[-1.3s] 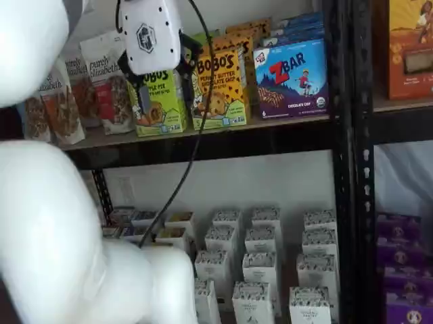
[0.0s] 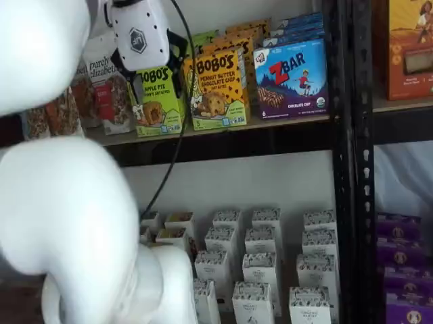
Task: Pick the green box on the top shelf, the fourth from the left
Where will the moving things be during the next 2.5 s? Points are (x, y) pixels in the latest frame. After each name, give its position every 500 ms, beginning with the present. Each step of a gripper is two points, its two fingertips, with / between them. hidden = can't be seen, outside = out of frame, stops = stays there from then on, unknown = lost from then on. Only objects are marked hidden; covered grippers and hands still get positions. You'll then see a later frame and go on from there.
white gripper with black fingers: (139, 104)/(179, 97) (130, 101)/(168, 93) (120, 97)/(159, 88) (114, 92)/(152, 83) (115, 87)/(152, 80) (119, 87)/(155, 80)

